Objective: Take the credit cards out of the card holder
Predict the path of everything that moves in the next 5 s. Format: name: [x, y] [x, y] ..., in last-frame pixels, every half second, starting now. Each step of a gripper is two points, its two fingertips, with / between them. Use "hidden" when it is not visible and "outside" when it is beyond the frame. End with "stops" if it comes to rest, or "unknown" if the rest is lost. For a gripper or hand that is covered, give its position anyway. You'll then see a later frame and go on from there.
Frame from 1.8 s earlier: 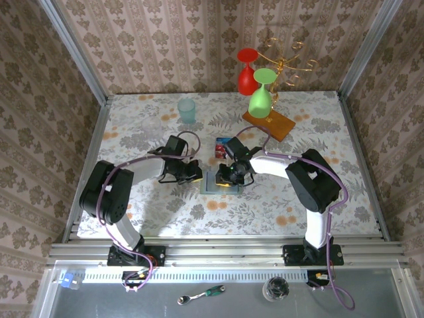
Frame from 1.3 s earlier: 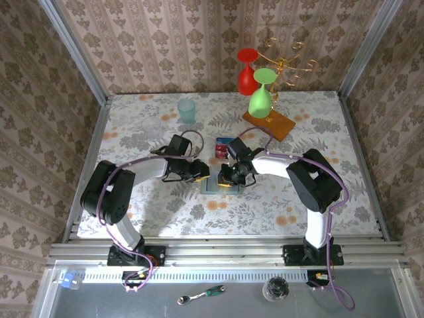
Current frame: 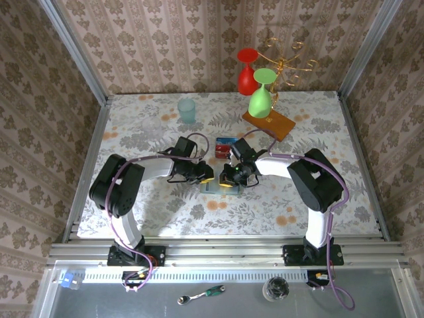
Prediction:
robot's left gripper: [211, 179]/[214, 177] [215, 176]/[218, 174] [224, 175]/[229, 173] [227, 176]/[234, 173] [230, 172]/[237, 169] [224, 170]/[232, 167] [210, 169]/[217, 165] [204, 171]/[210, 168] [201, 180]/[204, 179] stops
robot's right gripper: [221, 183]/[223, 183] [224, 173]/[226, 174] [239, 173]/[243, 174] [243, 177]/[250, 180] [245, 177]/[252, 179] [248, 181]/[252, 183] [245, 179]/[246, 180] [244, 177]/[245, 178] [245, 180]/[248, 181] [243, 166]/[247, 168] [217, 176]/[221, 177]

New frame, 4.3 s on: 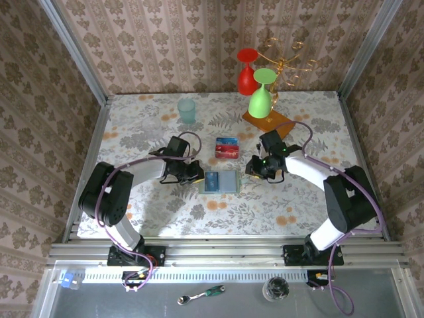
robot's right gripper: [247, 172]/[251, 174] [224, 170]/[228, 171] [214, 179]/[218, 180] [214, 180]/[218, 181] [215, 179]/[219, 180] [217, 176]/[221, 178] [217, 177]/[221, 178] [218, 179]/[222, 180] [217, 179]/[221, 180] stops

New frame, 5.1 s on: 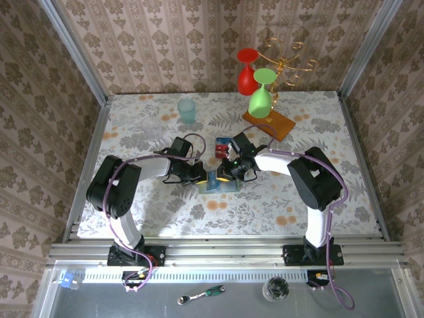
blue credit card: [213, 180] [216, 179] [220, 178] [229, 174] [236, 164] [235, 148] [230, 137] [228, 138] stops
robot's left gripper: [206, 180]/[206, 180] [206, 180]/[206, 180] [206, 180]/[206, 180] [205, 180]/[205, 180] [205, 176]/[205, 176] [201, 174]/[202, 174] [195, 176]/[196, 176] [194, 177]/[194, 177] [192, 177]/[192, 177] [178, 174]/[180, 172] [147, 172]/[166, 167]
robot's right gripper: [217, 177]/[218, 178] [220, 177]/[222, 178] [224, 175]/[225, 176] [233, 172]/[233, 172] [237, 158]/[238, 158] [238, 146]/[238, 145] [231, 131]/[231, 131] [229, 135]/[230, 133] [229, 137]/[230, 133] [238, 146]/[242, 138] [255, 163]/[270, 150]

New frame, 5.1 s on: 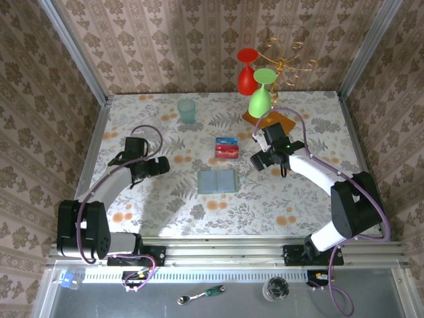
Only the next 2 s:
robot's left gripper: [143, 172]/[164, 166] [118, 170]/[140, 162] [114, 169]/[137, 163] [120, 157]/[143, 153] [127, 152]/[150, 151]
robot's right gripper: [258, 159]/[277, 147] [281, 147]/[305, 144] [287, 143]/[311, 145] [283, 148]/[306, 149] [282, 145]/[305, 145]

